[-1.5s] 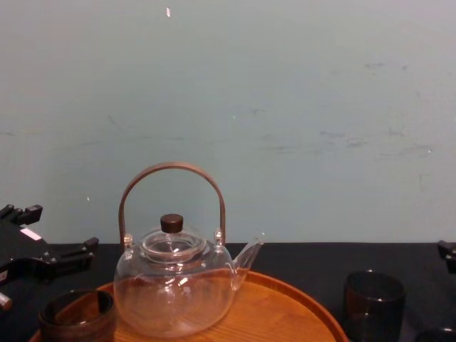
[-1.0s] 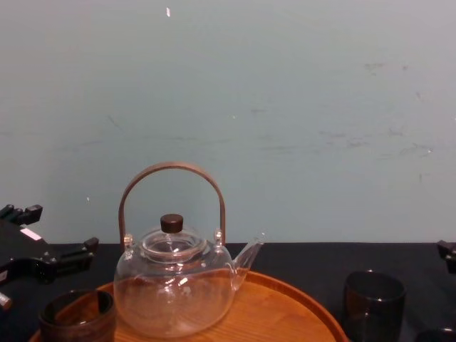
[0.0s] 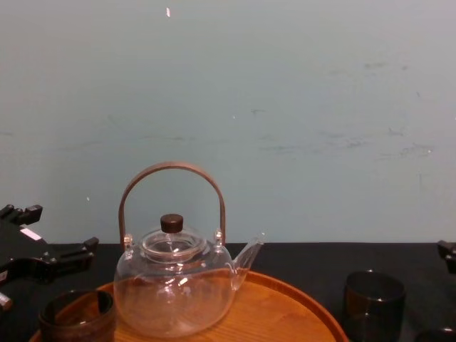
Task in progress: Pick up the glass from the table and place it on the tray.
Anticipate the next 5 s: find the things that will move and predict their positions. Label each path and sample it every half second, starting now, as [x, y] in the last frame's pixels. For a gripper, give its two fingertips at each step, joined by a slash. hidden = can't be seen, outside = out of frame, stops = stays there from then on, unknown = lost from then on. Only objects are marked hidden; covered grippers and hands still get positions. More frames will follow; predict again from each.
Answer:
right gripper: [440, 248]/[455, 244] [444, 250]/[455, 245] [448, 252]/[455, 247] [450, 253]/[455, 248] outside outside outside outside outside outside outside

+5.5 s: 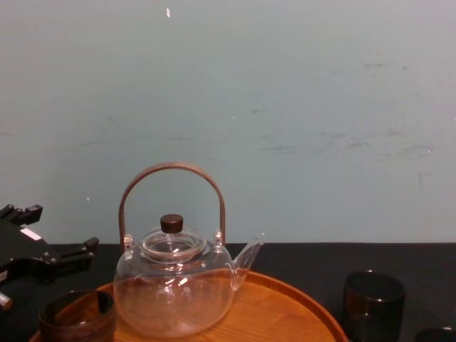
smoky glass cup: [437, 336] [438, 336] [438, 336] [425, 325] [404, 308] [369, 294] [316, 305] [282, 318] [262, 330] [254, 337] [255, 339]
right gripper: outside outside outside outside outside [343, 301]/[375, 259] [291, 321]/[322, 274] [260, 336]/[288, 296] [245, 340]/[268, 321] [239, 341]/[259, 337] [240, 341]/[260, 340]

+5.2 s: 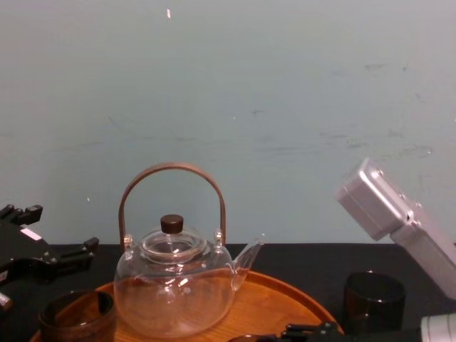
right gripper: [240, 341]/[260, 340] [241, 341]/[263, 341] [247, 341]/[270, 340] [256, 341]/[277, 338] outside [407, 324]/[424, 310] [420, 316]/[454, 291] [403, 317]/[445, 292] [384, 317]/[425, 291] [368, 314]/[406, 290] [359, 310]/[395, 286]

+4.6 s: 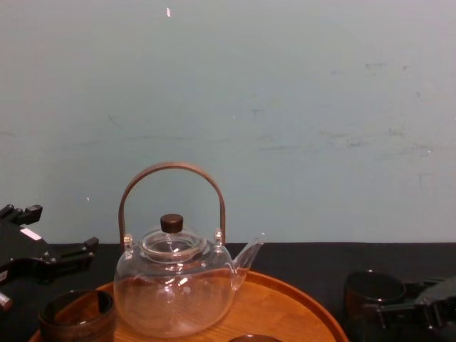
smoky glass cup: [374, 308] [374, 308] [374, 308] [374, 308] [375, 307] [370, 282] [345, 262] [307, 266] [286, 287] [286, 300] [285, 309]
right gripper: [365, 314]/[403, 289] [358, 310]/[394, 286] [351, 306]/[385, 282] [349, 303]/[381, 281] [351, 303]/[382, 281] [348, 276]/[381, 255] [323, 257]/[358, 233] [286, 263]/[319, 236] [264, 284]/[298, 256] [262, 298]/[296, 269] [260, 307]/[294, 279]

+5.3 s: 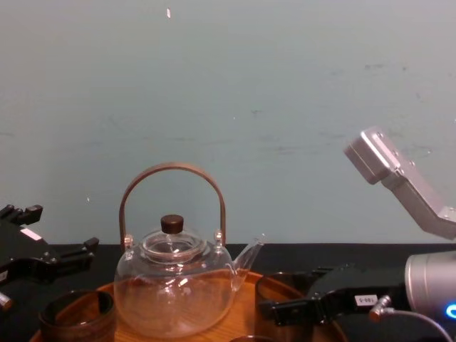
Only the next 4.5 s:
right gripper: [259, 310]/[294, 281] [261, 319]/[296, 286] [272, 321]/[306, 286] [283, 323]/[316, 286] [302, 324]/[335, 286] [357, 321]/[389, 284] [391, 291]/[419, 268] [426, 262]/[449, 252] [427, 252]/[455, 246] [427, 252]/[455, 246]

